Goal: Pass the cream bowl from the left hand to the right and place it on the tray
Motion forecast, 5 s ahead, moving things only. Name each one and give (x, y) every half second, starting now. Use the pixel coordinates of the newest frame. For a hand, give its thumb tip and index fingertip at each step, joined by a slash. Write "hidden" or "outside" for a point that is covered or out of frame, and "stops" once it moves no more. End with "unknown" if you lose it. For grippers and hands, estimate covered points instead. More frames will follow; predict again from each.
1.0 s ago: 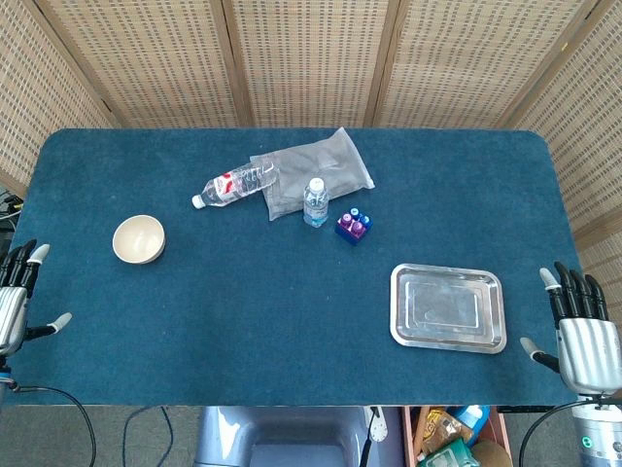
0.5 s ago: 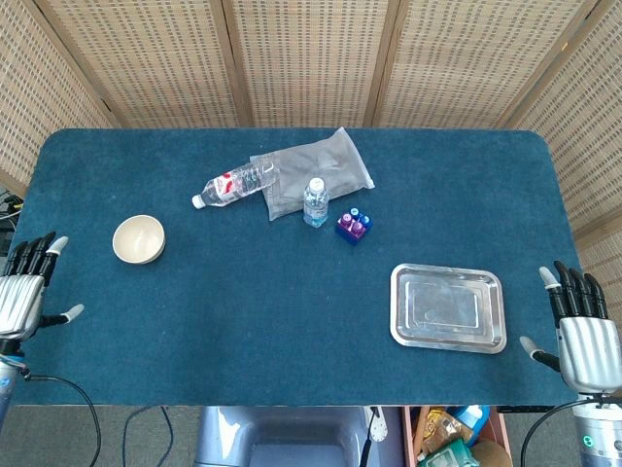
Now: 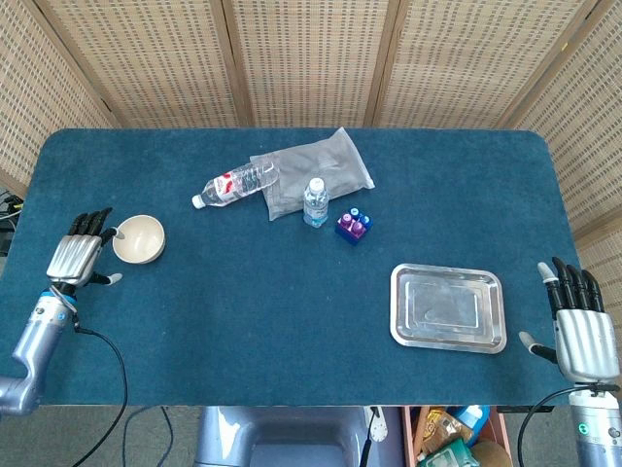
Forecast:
cream bowl: (139, 239) (143, 233) (183, 246) (283, 297) (314, 309) (307, 306) (307, 306) (307, 306) (306, 306) (302, 302) (308, 290)
left robot hand: (120, 276)/(122, 236) (135, 259)/(133, 234) (175, 273)/(179, 250) (258, 318)/(279, 298) (289, 326)/(315, 305) (256, 302)/(302, 254) (92, 266)/(80, 192) (63, 279)/(36, 206) (67, 281)/(43, 208) (65, 280)/(41, 207) (69, 282)/(46, 209)
right robot hand: (521, 334)/(540, 265) (524, 328)/(544, 259) (524, 328)/(545, 259) (526, 328)/(547, 259) (531, 326)/(553, 257) (522, 330)/(541, 261) (465, 347)/(431, 276) (375, 354)/(335, 314) (328, 340)/(295, 308) (317, 329)/(299, 312) (329, 311)/(316, 294)

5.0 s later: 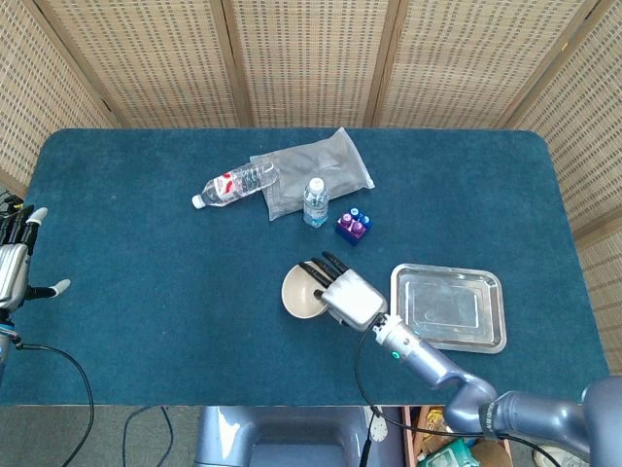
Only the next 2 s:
cream bowl: (308, 290) (401, 274) (447, 294) (464, 300) (468, 306)
left robot hand: (69, 282)/(46, 209) (76, 285)/(56, 212) (80, 287)/(61, 214) (82, 289)/(65, 217) (82, 291)/(65, 219)
right robot hand: (329, 311)/(316, 294) (434, 315)/(414, 281) (476, 336)/(461, 301) (484, 343)/(464, 297) (489, 349)/(471, 277)

